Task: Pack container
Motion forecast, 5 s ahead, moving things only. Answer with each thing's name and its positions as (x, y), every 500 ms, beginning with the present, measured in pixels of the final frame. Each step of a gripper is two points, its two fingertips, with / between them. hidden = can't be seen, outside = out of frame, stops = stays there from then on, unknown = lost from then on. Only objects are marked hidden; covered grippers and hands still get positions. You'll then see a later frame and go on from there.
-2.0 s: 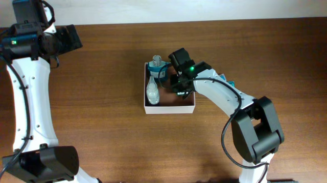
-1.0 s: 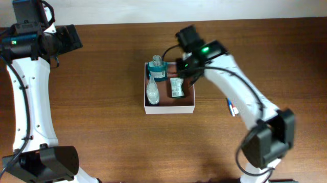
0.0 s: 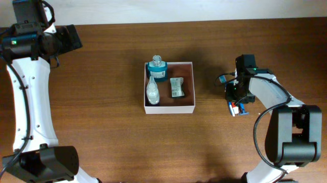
toothpaste tube with white cap: (234, 97) (234, 97) (224, 83) (194, 77) (180, 80) (182, 83) (185, 85) (188, 87) stops
blue and white toothbrush: (228, 95) (227, 95) (227, 96) (227, 96) (227, 96) (227, 96) (227, 96) (227, 96) (227, 96) (226, 96) (222, 90)
robot's right gripper: (231, 99)/(236, 100) (231, 100)/(234, 100) (233, 90)/(233, 90) (184, 78)/(184, 78) (179, 84)/(179, 84) (177, 87)/(183, 86) (181, 71)/(191, 70) (220, 76)/(229, 75) (222, 97)/(227, 97) (224, 96)/(226, 96) (223, 98)/(223, 98)

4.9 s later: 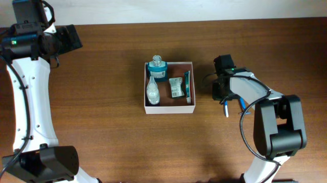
blue and white toothbrush: (224, 96) (216, 73) (198, 78) (180, 82) (180, 84) (177, 86) (172, 88) (168, 89) stops
robot's right gripper: (224, 97)/(224, 97) (213, 73)/(213, 73) (183, 75)/(183, 75) (179, 82)/(179, 82) (180, 86)/(180, 86) (175, 88)/(180, 87) (189, 79)/(198, 78) (245, 90)/(255, 92) (236, 100)/(250, 101) (226, 103)/(239, 104) (227, 104)/(234, 106)

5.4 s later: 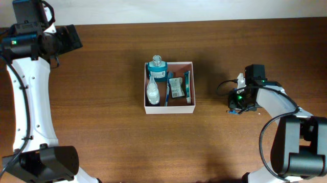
blue disposable razor: (236, 102) (236, 102) (237, 102) (236, 103) (236, 97) (199, 74) (183, 85) (186, 88) stops
robot's right gripper: (230, 105)/(234, 106) (233, 104)/(235, 104) (232, 104)/(236, 104) (232, 104)/(236, 104) (235, 103)/(235, 103) (195, 69)/(195, 69) (180, 88)/(180, 88) (180, 80)/(198, 78) (234, 78)/(268, 77) (236, 78)/(270, 78) (268, 106)/(306, 105)

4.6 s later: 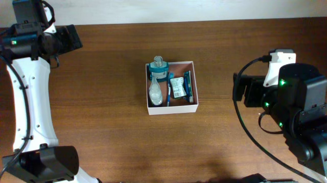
robot's left gripper: (49, 49)/(77, 39) (49, 49)/(77, 39) (48, 49)/(77, 39) (48, 49)/(77, 39) (49, 49)/(77, 39) (48, 49)/(77, 39) (49, 48)/(78, 39) (46, 40)/(80, 31) (61, 129)/(92, 119) (74, 115)/(101, 109) (79, 120)/(106, 116)
robot's right gripper: (234, 74)/(269, 74) (266, 119)/(303, 117) (235, 106)/(264, 105) (231, 110)/(258, 110) stops

